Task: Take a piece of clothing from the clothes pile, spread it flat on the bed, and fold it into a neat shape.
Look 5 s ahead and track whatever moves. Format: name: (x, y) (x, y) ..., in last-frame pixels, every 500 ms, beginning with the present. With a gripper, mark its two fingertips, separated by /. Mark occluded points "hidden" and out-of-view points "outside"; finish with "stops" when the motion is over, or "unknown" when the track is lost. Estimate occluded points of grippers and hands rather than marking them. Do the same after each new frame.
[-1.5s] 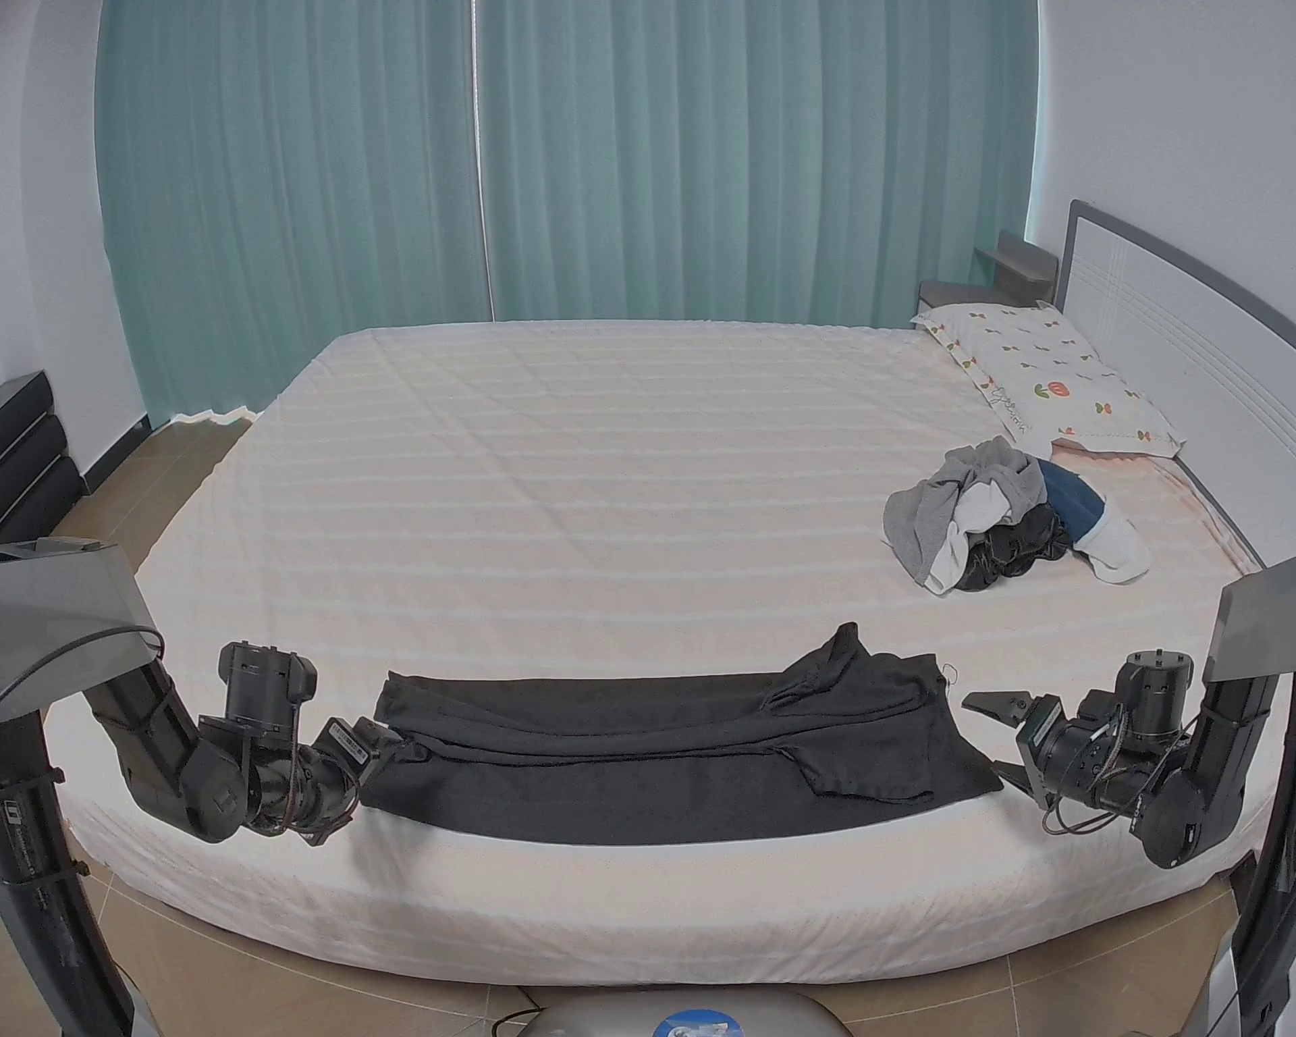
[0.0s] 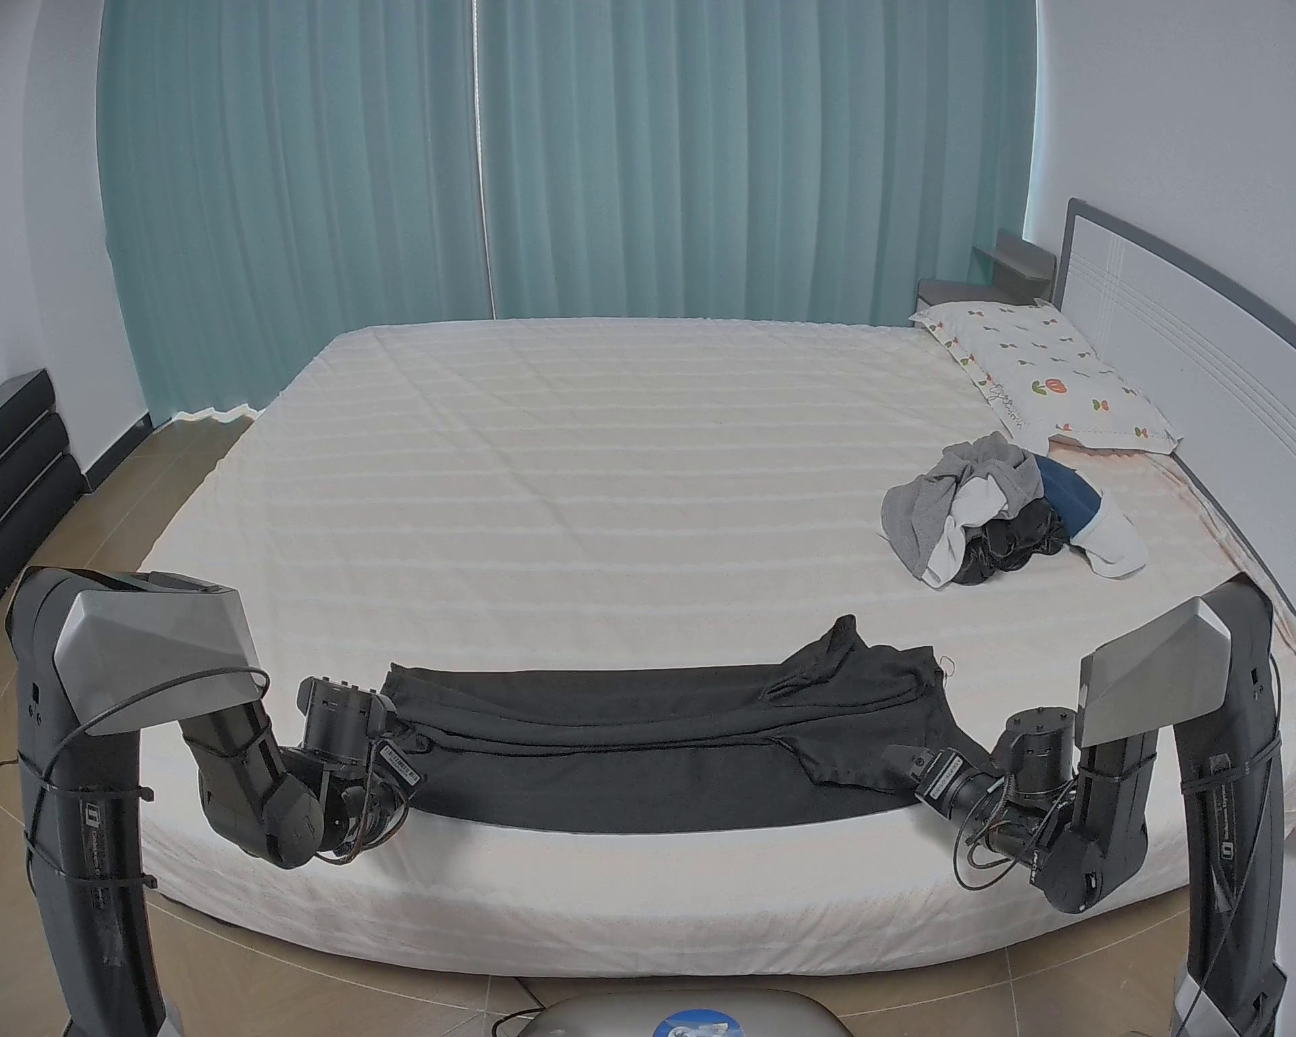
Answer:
black T-shirt: (684, 743) (684, 743) (683, 745) (681, 752) (679, 763) (676, 774) stops
robot's left gripper: (396, 789)/(399, 786) (393, 788)/(395, 785) (369, 789)/(372, 786) (355, 820)/(359, 817) (341, 866)/(388, 826) (335, 841)/(380, 770) (322, 808)/(358, 730) stops
robot's right gripper: (893, 744)/(943, 789) (915, 770)/(919, 773) (929, 791)/(932, 793) (934, 817)/(938, 819) (922, 808)/(963, 836) (959, 706)/(1006, 753) (864, 669)/(923, 714) (782, 683)/(851, 722) (757, 677)/(826, 712) (736, 621)/(802, 659) (768, 621)/(835, 656)

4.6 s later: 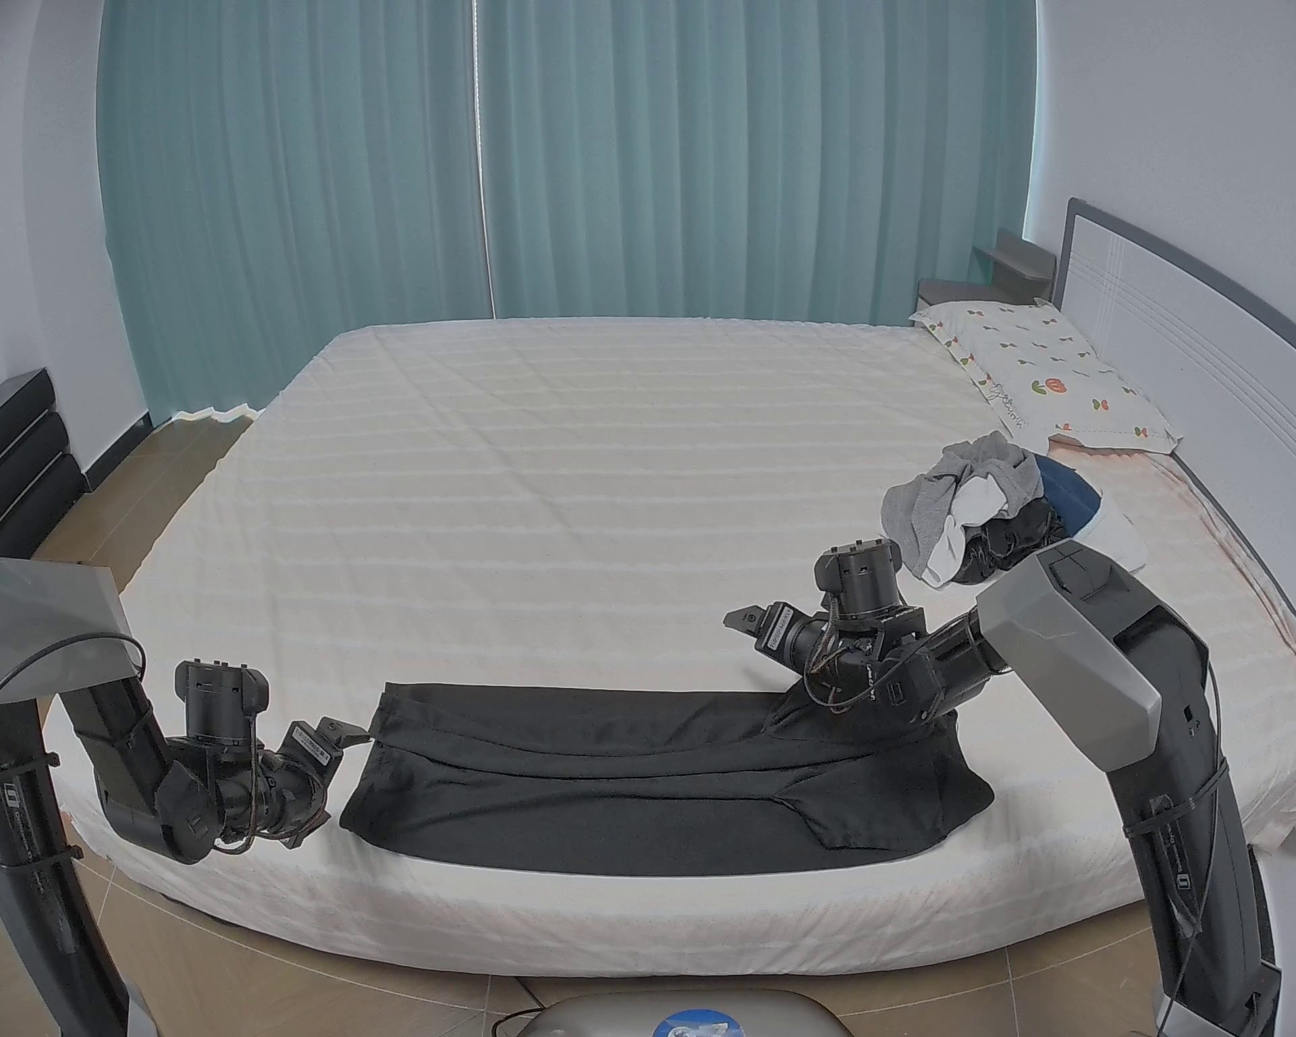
robot's right gripper: (735, 612)/(799, 650) (779, 620)/(846, 654) (783, 653)/(854, 685) (784, 662)/(835, 684) (793, 659)/(797, 661) (765, 616)/(832, 656) (849, 622)/(909, 667) (881, 648)/(930, 690) (884, 679)/(901, 693) (913, 689)/(916, 692) (917, 710)/(920, 712)

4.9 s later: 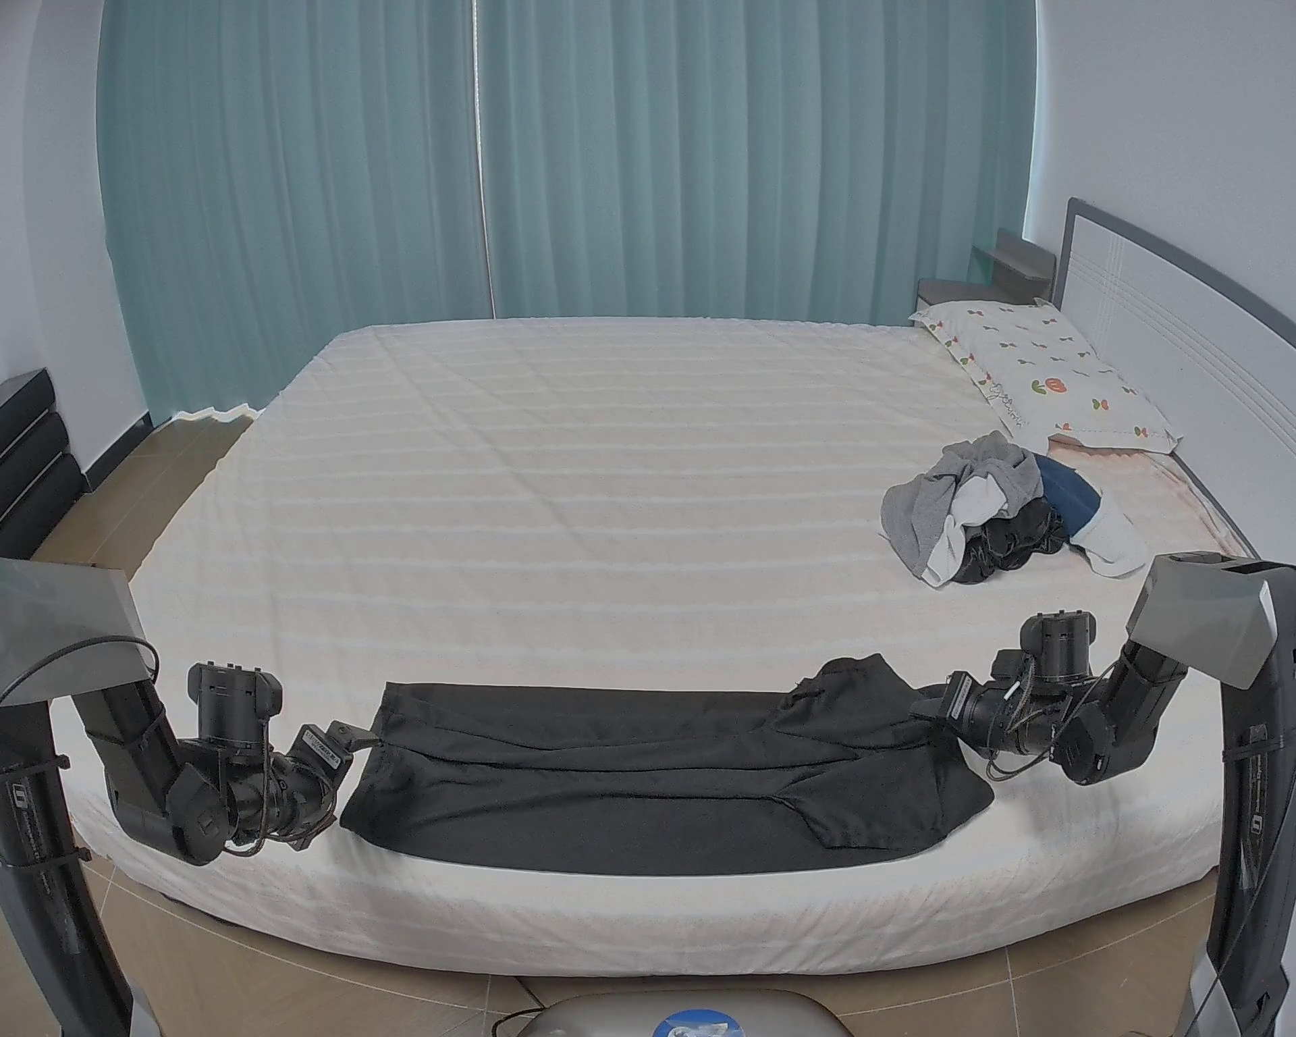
robot's left gripper: (333, 812)/(373, 739) (333, 812)/(373, 739) (332, 809)/(372, 735) (337, 745)/(378, 670) (362, 702)/(415, 641) (388, 712)/(392, 709) (366, 717)/(369, 713) stops
robot's right gripper: (916, 702)/(919, 704) (925, 722)/(927, 724) (926, 724)/(939, 732) (936, 665)/(973, 710) (934, 661)/(969, 710) (930, 668)/(965, 716) (933, 660)/(969, 709) (918, 676)/(966, 726) (884, 726)/(949, 768) (870, 734)/(937, 775) (908, 744)/(911, 747)

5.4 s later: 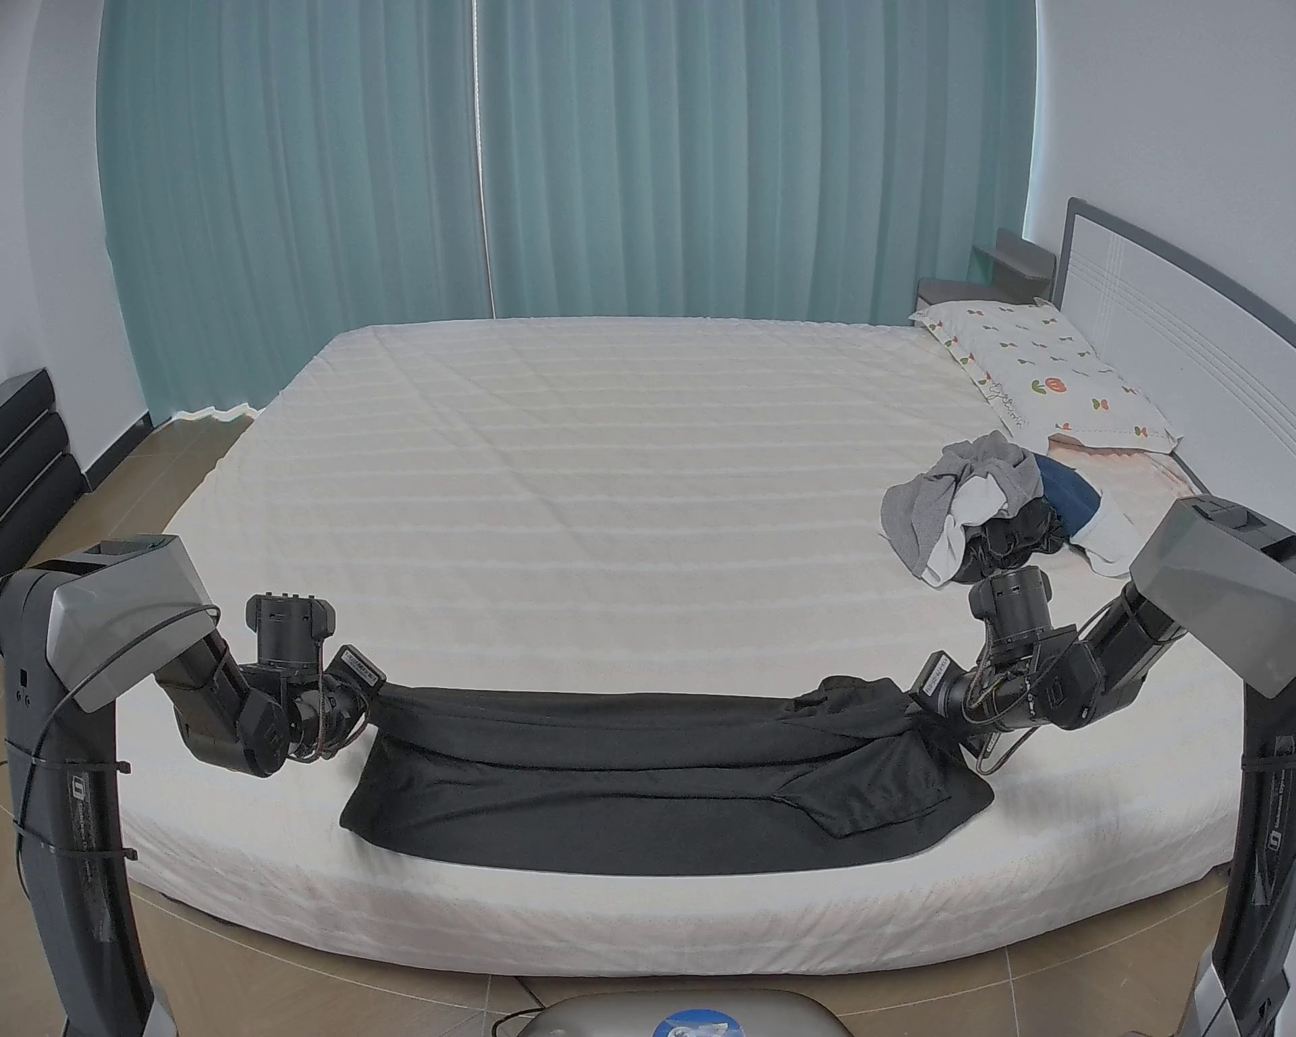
robot's left gripper: (367, 693)/(369, 689) (366, 687)/(369, 683) (366, 689)/(369, 686) (367, 691)/(370, 687) (370, 670)/(373, 666) (365, 650)/(367, 646) (371, 722)/(375, 719) (376, 744)/(379, 741) (355, 767)/(403, 730) (348, 764)/(405, 712) (351, 784)/(411, 751)
robot's right gripper: (914, 706)/(918, 709) (918, 708)/(922, 711) (886, 683)/(946, 734) (917, 709)/(921, 712) (923, 655)/(927, 659) (934, 651)/(938, 655) (932, 713)/(936, 715) (929, 736)/(934, 738) (915, 737)/(944, 751) (924, 679)/(978, 720) (932, 686)/(972, 734)

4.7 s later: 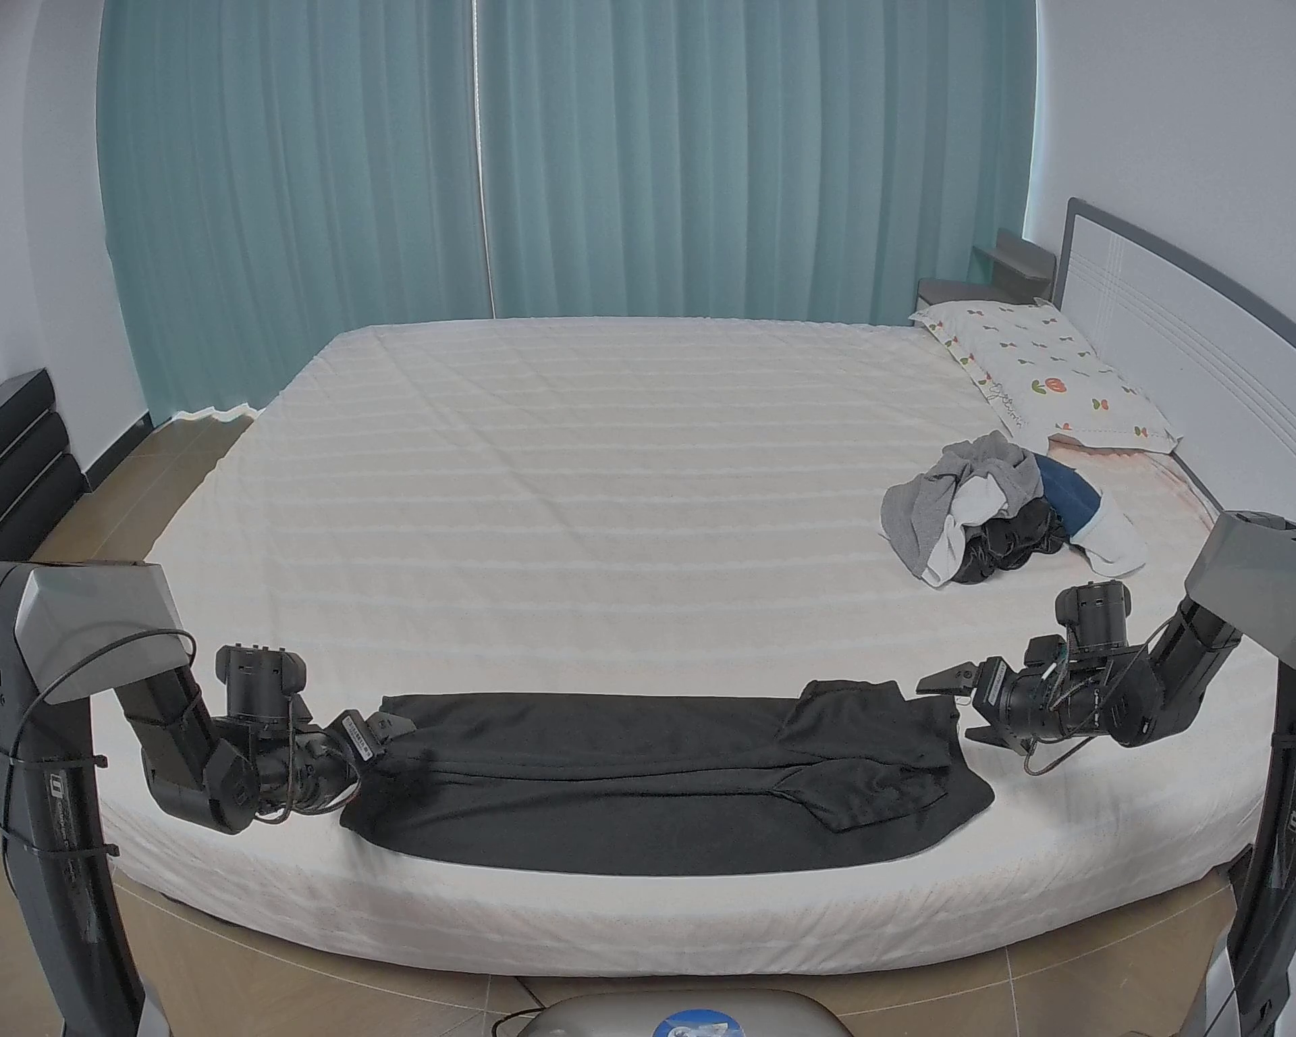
robot's left gripper: (356, 774)/(413, 727) (351, 797)/(410, 768) (360, 815)/(364, 814) (348, 823)/(357, 821) (330, 793)/(386, 752) (352, 756)/(413, 718) (366, 761)/(428, 726) (393, 756)/(398, 754) (377, 747)/(382, 744) (373, 745)/(377, 742) (353, 736)/(357, 733)
robot's right gripper: (924, 681)/(971, 725) (930, 691)/(971, 738) (928, 696)/(969, 742) (927, 697)/(968, 744) (926, 696)/(967, 742) (925, 695)/(966, 740) (924, 697)/(966, 742) (923, 698)/(966, 742) (925, 691)/(966, 737) (940, 653)/(971, 714) (939, 650)/(971, 711)

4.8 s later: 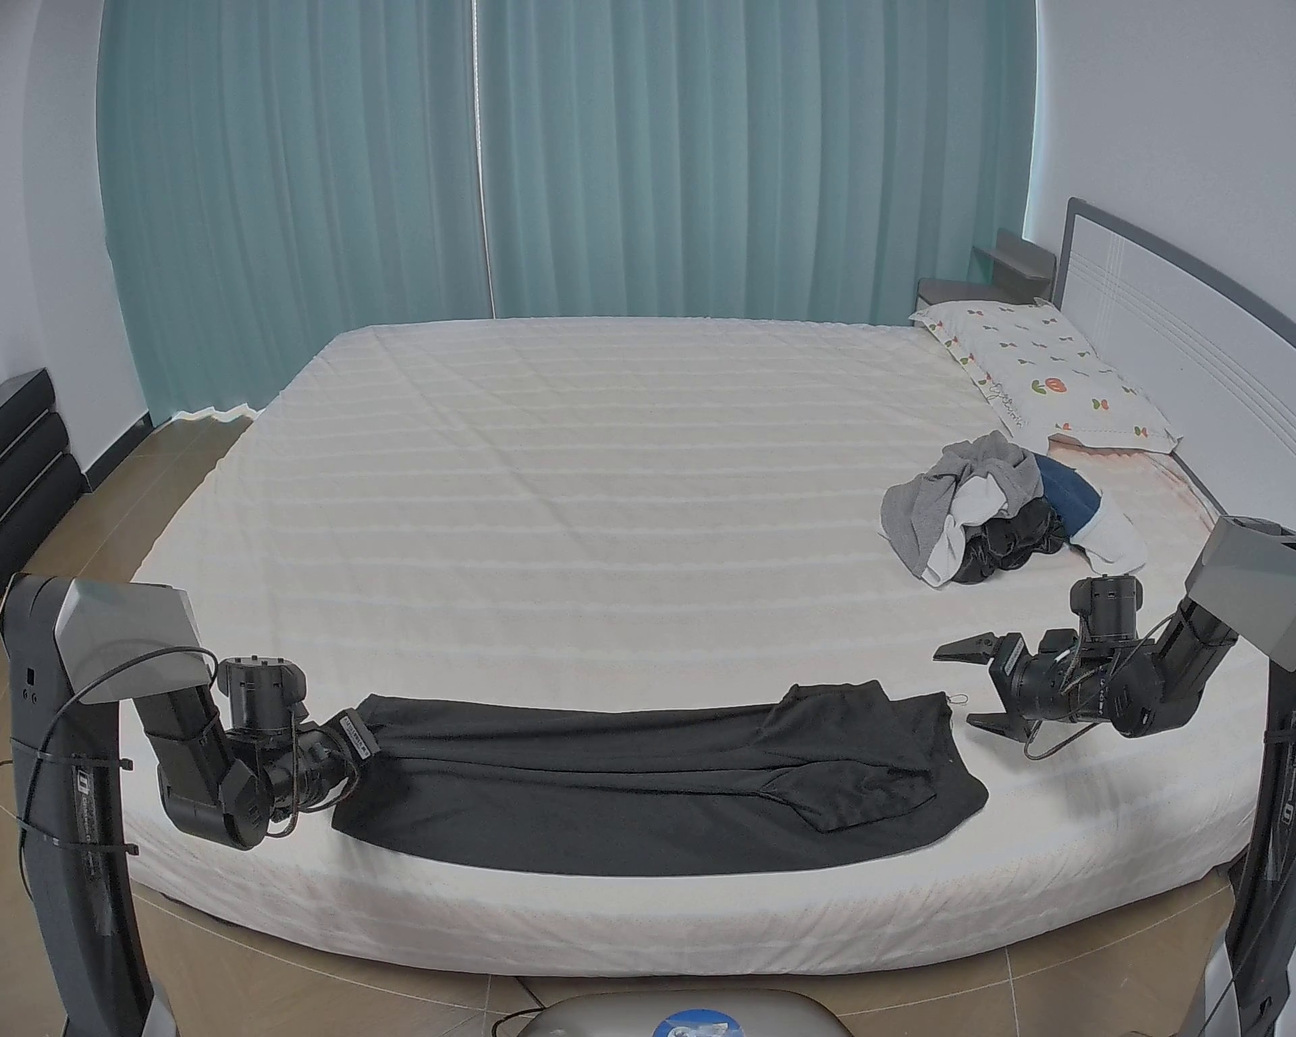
black T-shirt: (660, 782) (634, 784) (620, 784) (621, 777) (625, 768) (629, 759) (601, 759) (554, 760) (498, 761) (458, 766) (449, 768)
robot's left gripper: (363, 739)/(368, 736) (332, 732)/(336, 728) (317, 723)/(321, 719) (349, 726)/(353, 722) (351, 708)/(355, 704) (377, 694)/(382, 690) (400, 705)/(405, 701) (433, 707)/(438, 703) (504, 685)/(510, 681) (536, 697)/(541, 693) (507, 733)/(579, 678)

